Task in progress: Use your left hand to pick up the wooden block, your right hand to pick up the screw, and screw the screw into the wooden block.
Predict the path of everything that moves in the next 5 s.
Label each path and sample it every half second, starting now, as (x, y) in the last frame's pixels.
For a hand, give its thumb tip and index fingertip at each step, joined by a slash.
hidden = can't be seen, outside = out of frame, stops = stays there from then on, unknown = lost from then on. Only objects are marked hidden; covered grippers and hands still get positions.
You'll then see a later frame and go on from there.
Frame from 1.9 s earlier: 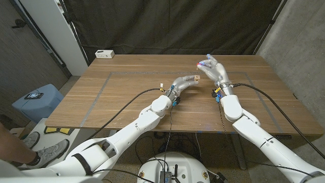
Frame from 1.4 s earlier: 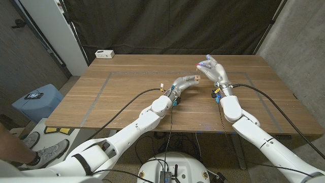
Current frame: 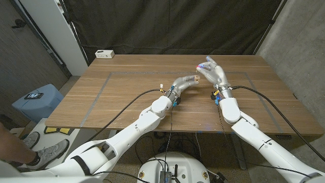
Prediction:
right hand: (197, 68)/(199, 66) (197, 69)/(199, 66) (198, 69)/(200, 66) (199, 70)/(201, 67) (199, 71)/(201, 68) (199, 71)/(200, 68) (198, 72)/(201, 69) stops

